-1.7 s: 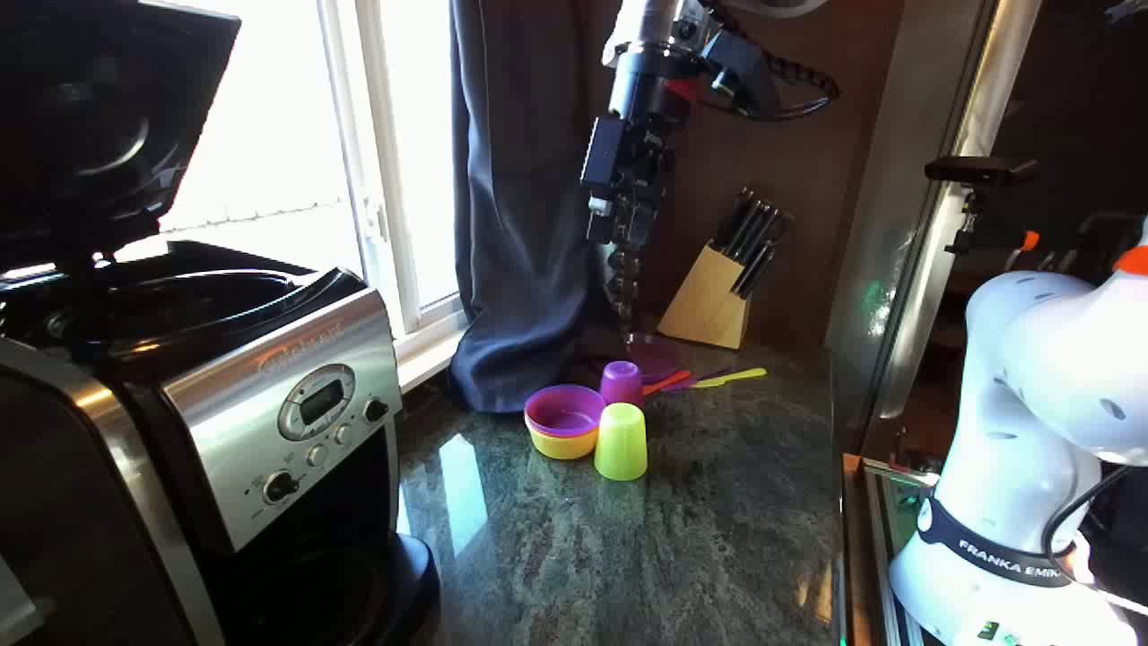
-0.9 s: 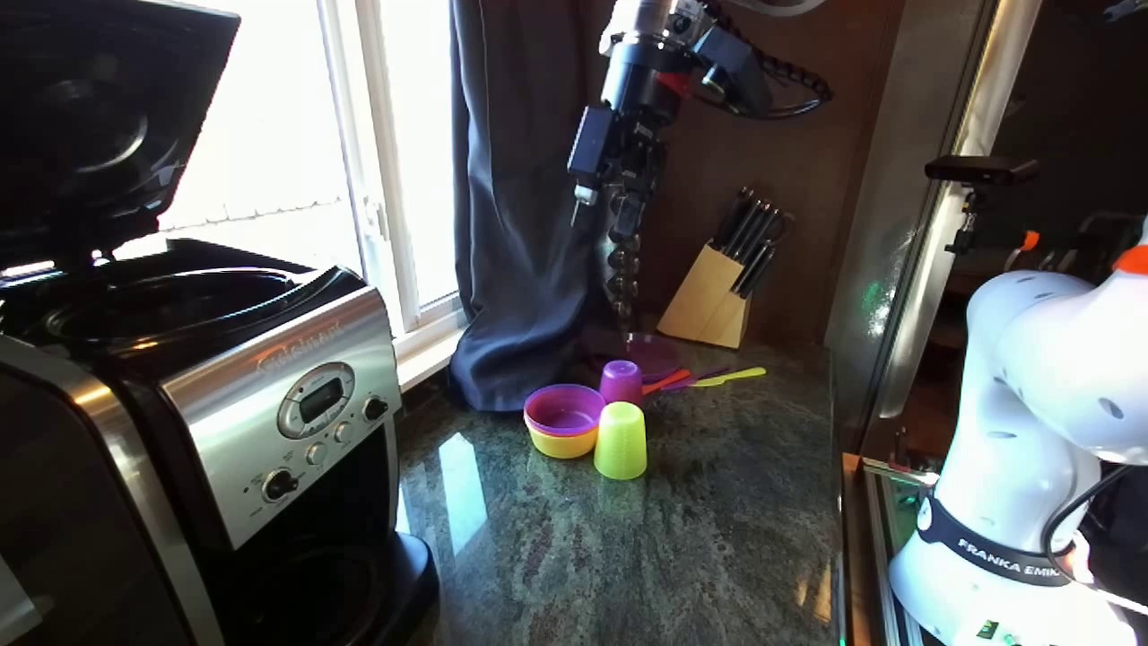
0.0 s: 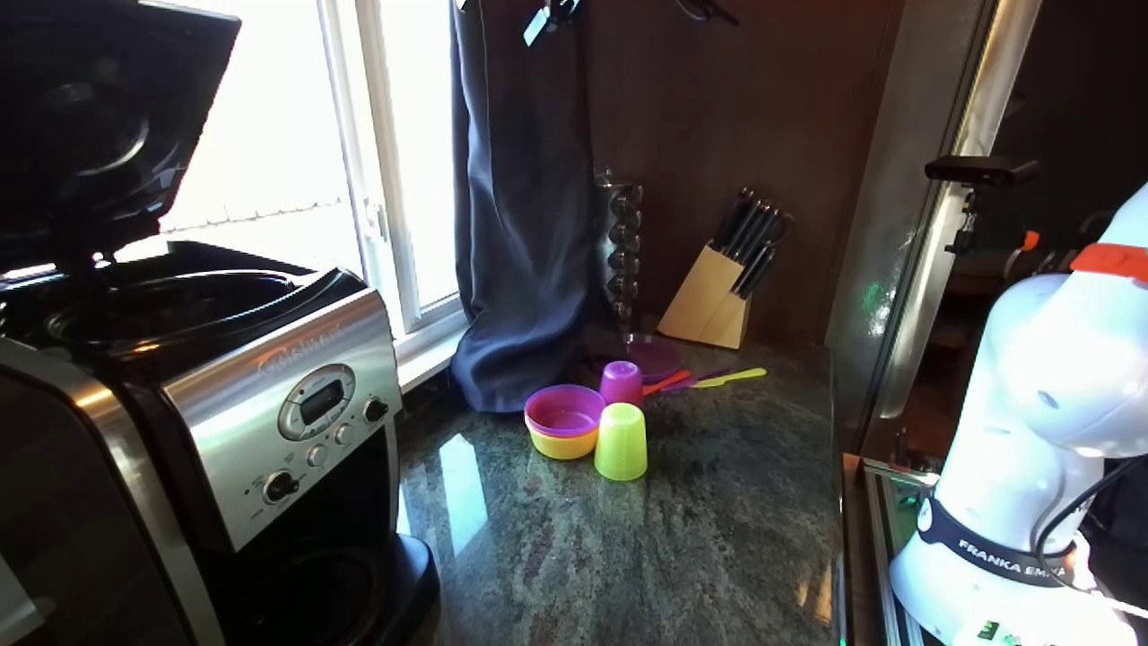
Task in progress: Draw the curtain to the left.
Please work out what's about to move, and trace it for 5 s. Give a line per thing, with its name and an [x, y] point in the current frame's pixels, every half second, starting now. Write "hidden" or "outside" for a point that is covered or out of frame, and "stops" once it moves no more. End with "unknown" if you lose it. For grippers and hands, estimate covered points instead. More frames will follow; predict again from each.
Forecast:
dark curtain: [526, 212] [526, 212] [526, 212] [526, 212] [526, 212] [526, 212] [526, 212] [526, 212] [525, 213] [520, 215] [502, 215]

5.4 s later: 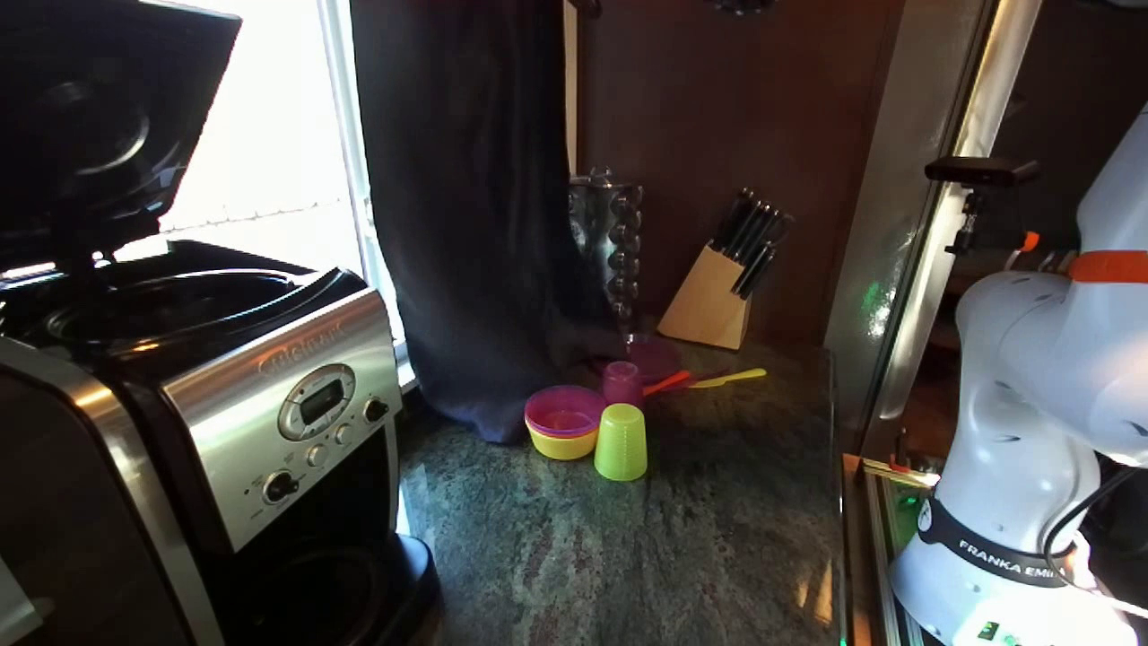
dark curtain: [479, 215] [467, 221] [456, 219] [423, 200] [398, 190] [375, 199] [341, 205] [388, 217] [424, 225] [440, 228] [429, 222]

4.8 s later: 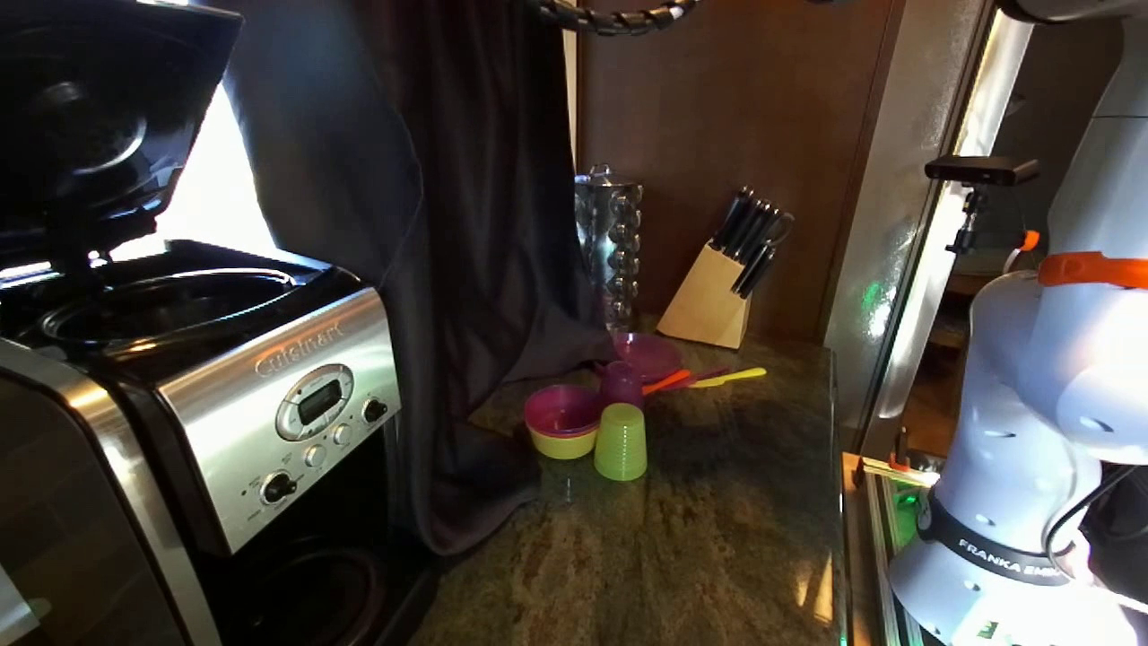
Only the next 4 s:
dark curtain: [434, 226] [421, 216] [409, 213] [398, 211] [387, 208] [378, 204] [372, 199] stops
black coffee maker lid: [93, 122] [93, 122] [97, 128] [100, 135] [104, 142] [109, 148] [112, 154] [115, 165] [118, 176]

